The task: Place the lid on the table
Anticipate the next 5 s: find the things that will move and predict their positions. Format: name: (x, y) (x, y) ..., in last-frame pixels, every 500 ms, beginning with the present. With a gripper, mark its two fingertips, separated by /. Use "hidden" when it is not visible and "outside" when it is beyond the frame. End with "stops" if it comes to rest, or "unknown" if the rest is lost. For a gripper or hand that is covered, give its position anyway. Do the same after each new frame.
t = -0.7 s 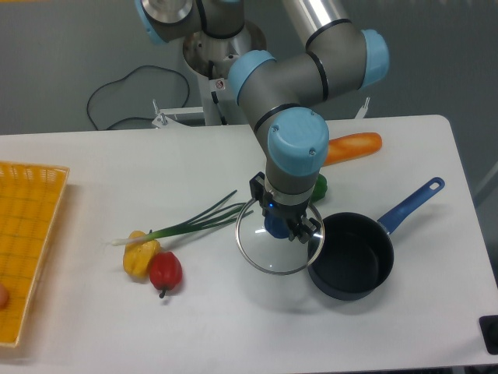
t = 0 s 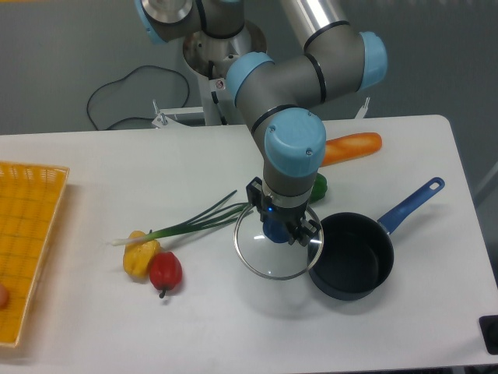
glass lid with blue knob: (278, 239) (271, 250) (262, 261) (252, 273) (242, 284) (235, 290) stops
gripper: (289, 239)/(269, 223) (284, 245)/(263, 230) (273, 262)/(251, 250) (261, 273)/(239, 262) (253, 285)/(231, 275) (248, 288)/(226, 277) (246, 291)/(223, 280) (245, 292)/(223, 280) (247, 292)/(222, 280) (249, 293)/(221, 279) (252, 293)/(221, 277)

